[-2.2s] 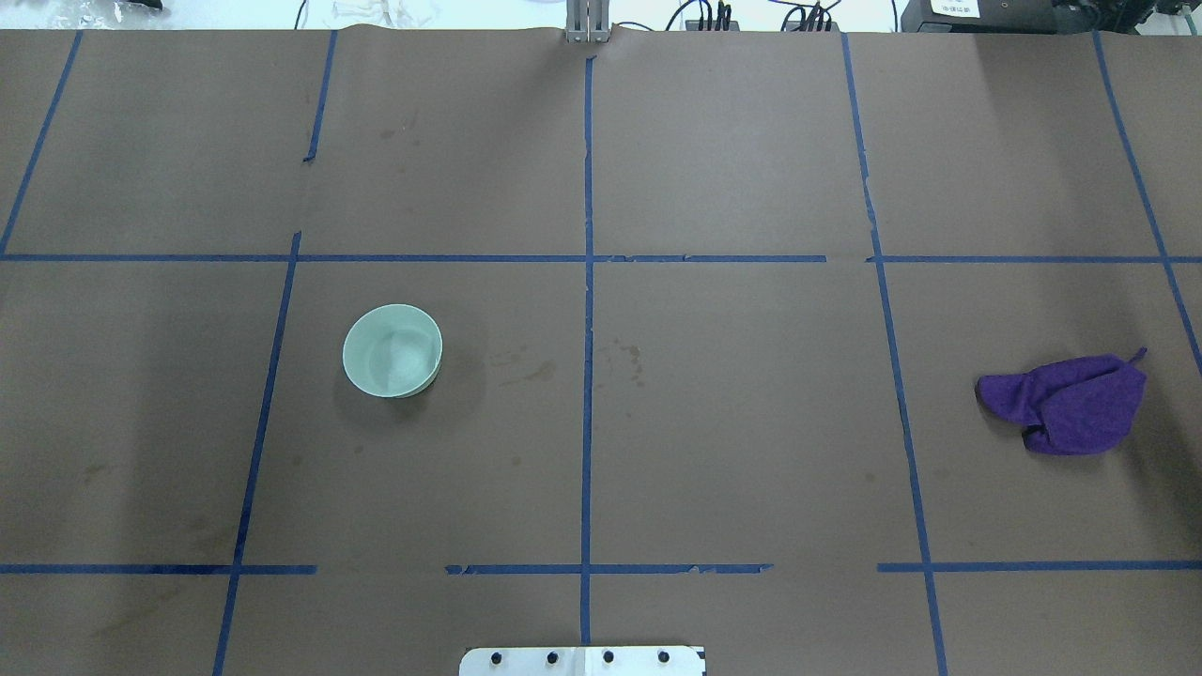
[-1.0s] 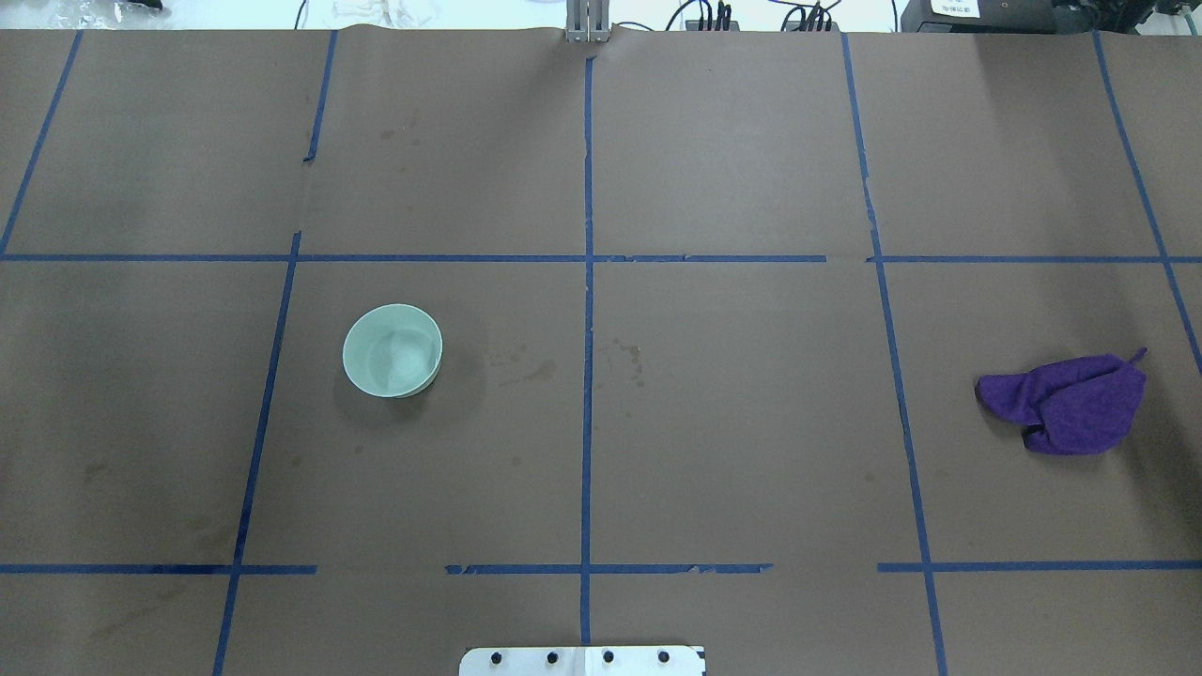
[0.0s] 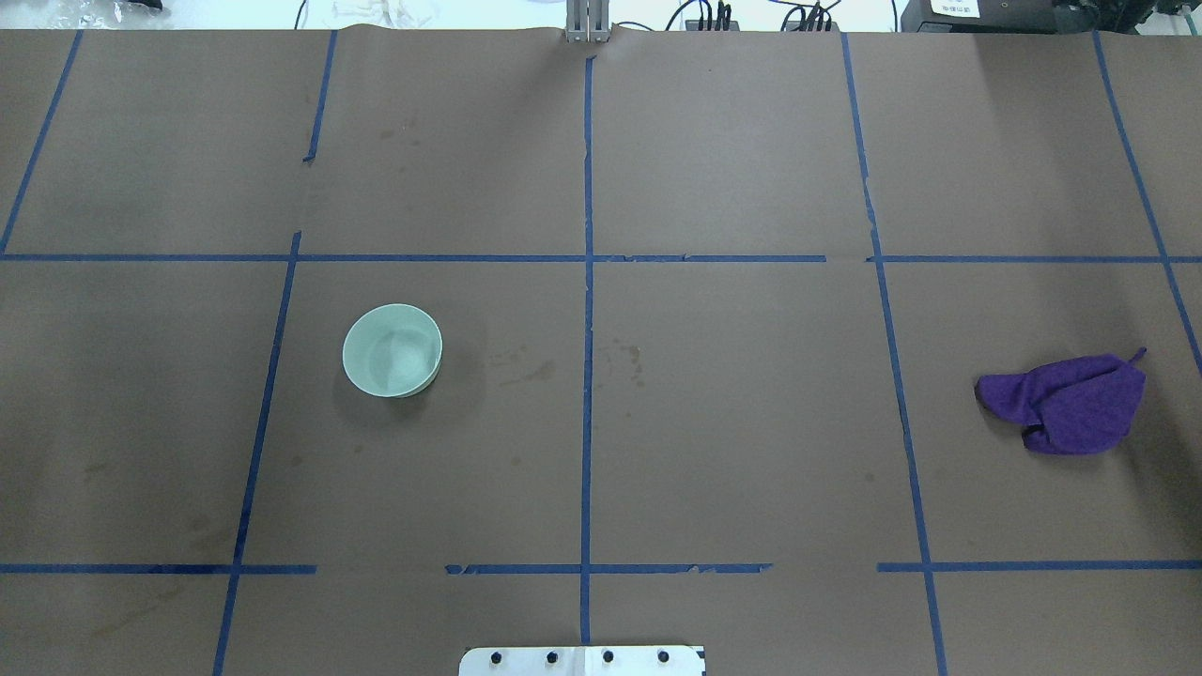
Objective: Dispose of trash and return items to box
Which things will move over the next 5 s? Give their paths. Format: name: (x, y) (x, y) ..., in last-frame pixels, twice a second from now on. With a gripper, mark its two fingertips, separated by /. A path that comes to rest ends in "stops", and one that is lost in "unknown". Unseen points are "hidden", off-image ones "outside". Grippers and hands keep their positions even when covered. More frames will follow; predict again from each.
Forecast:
pale green bowl: (393, 351) (393, 351) (393, 351) (393, 351) (393, 351) (393, 351) (393, 351) (379, 324) (291, 215) (182, 133) hidden
purple cloth: (1069, 402) (1069, 402) (1074, 393) (1082, 378) (1089, 366) hidden hidden hidden hidden hidden hidden
left gripper: outside outside outside outside (304, 319)/(256, 323) (333, 339)/(300, 345) (362, 358)/(345, 368) (345, 327)/(332, 332) (253, 219)/(241, 226) (141, 131)/(130, 141) outside
right gripper: outside (1101, 351)/(1161, 349) (1112, 346)/(1159, 346) (1129, 339)/(1156, 341) (1144, 332)/(1153, 336) outside outside outside outside outside outside

